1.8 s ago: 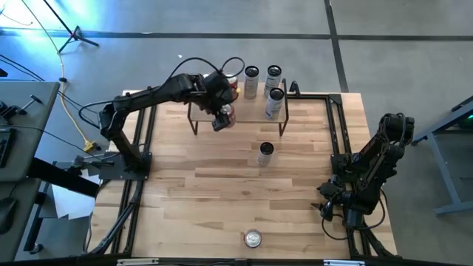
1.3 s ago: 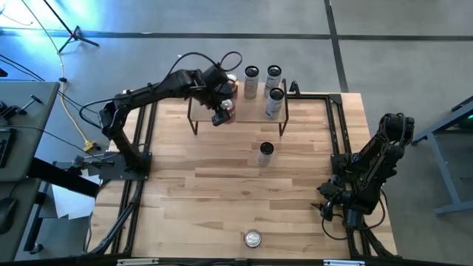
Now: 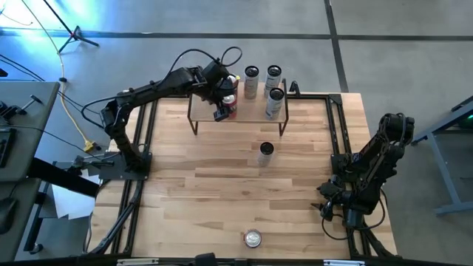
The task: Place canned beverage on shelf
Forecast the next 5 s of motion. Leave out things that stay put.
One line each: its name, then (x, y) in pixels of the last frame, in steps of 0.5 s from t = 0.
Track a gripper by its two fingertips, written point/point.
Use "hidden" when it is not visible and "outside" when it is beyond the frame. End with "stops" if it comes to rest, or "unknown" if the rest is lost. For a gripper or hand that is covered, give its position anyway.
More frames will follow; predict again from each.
robot's left gripper: (227, 97)/(231, 111) (224, 96)/(230, 109) (226, 97)/(231, 111) (224, 96)/(231, 110) (211, 98)/(219, 113) (197, 135)/(207, 150) (215, 176)/(225, 194) (244, 214)/(247, 237) (250, 228)/(247, 252) (259, 227)/(258, 251) (254, 224)/(256, 247)

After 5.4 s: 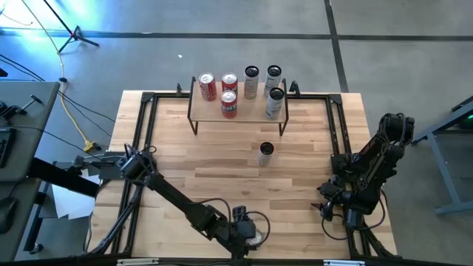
red soda can: (253, 238) (255, 219) (246, 193) (221, 161) (206, 134) (208, 122) (208, 111) (205, 106) stops
robot's left gripper: (256, 230)/(257, 244) (263, 215)/(267, 229) (247, 185)/(256, 194) (216, 148)/(227, 157) (198, 123)/(209, 131) (198, 113)/(209, 120) (203, 105)/(212, 111) (199, 98)/(208, 104) stops

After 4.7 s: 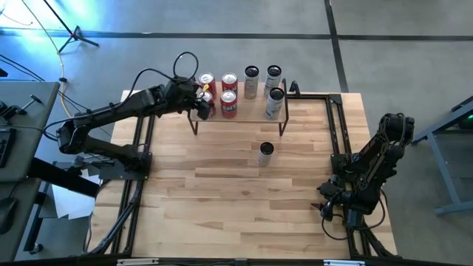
robot's left gripper: (200, 97)/(209, 102) (199, 95)/(210, 103) (200, 96)/(211, 103) (200, 94)/(212, 103) (196, 93)/(208, 102) (189, 116)/(201, 124) (218, 137)/(227, 149) (250, 145)/(259, 159) (258, 147)/(269, 161) (259, 142)/(271, 155) (263, 138)/(273, 150)

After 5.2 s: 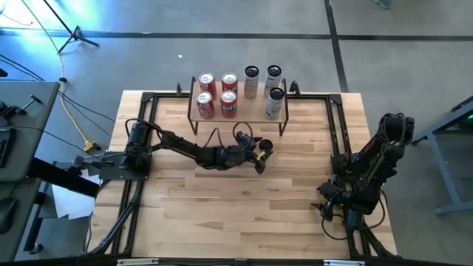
slim silver can with black top: (265, 152) (265, 152) (266, 151) (265, 146) (262, 135) (258, 123) (256, 114) (255, 109) (253, 106) stops
robot's left gripper: (262, 139)/(272, 151) (266, 143)/(272, 153) (269, 145)/(274, 153) (265, 133)/(272, 142) (259, 116)/(268, 123) (254, 108)/(264, 114) (252, 103)/(262, 109) (250, 98)/(260, 103) (249, 95)/(259, 100) (249, 92)/(259, 97) (248, 91)/(260, 97)

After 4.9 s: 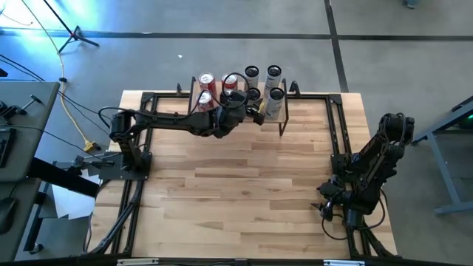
robot's left gripper: (247, 91)/(259, 97) (248, 92)/(260, 98) (247, 90)/(262, 97) (246, 91)/(262, 98) (243, 83)/(260, 90) (242, 82)/(259, 90) (241, 115)/(257, 126) (250, 120)/(262, 129) (252, 118)/(258, 122) (253, 112)/(256, 114) (251, 108)/(254, 110)

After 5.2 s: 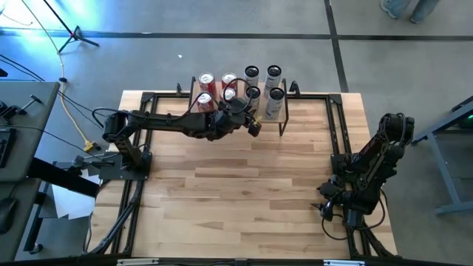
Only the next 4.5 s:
robot's left gripper: (251, 107)/(254, 109) (252, 109)/(255, 111) (234, 128)/(240, 132) (183, 135)/(190, 141) (175, 150)/(178, 159) (181, 162)/(180, 172) (190, 157)/(188, 166) (194, 148)/(193, 156) (194, 142)/(195, 149) (193, 139)/(195, 147)

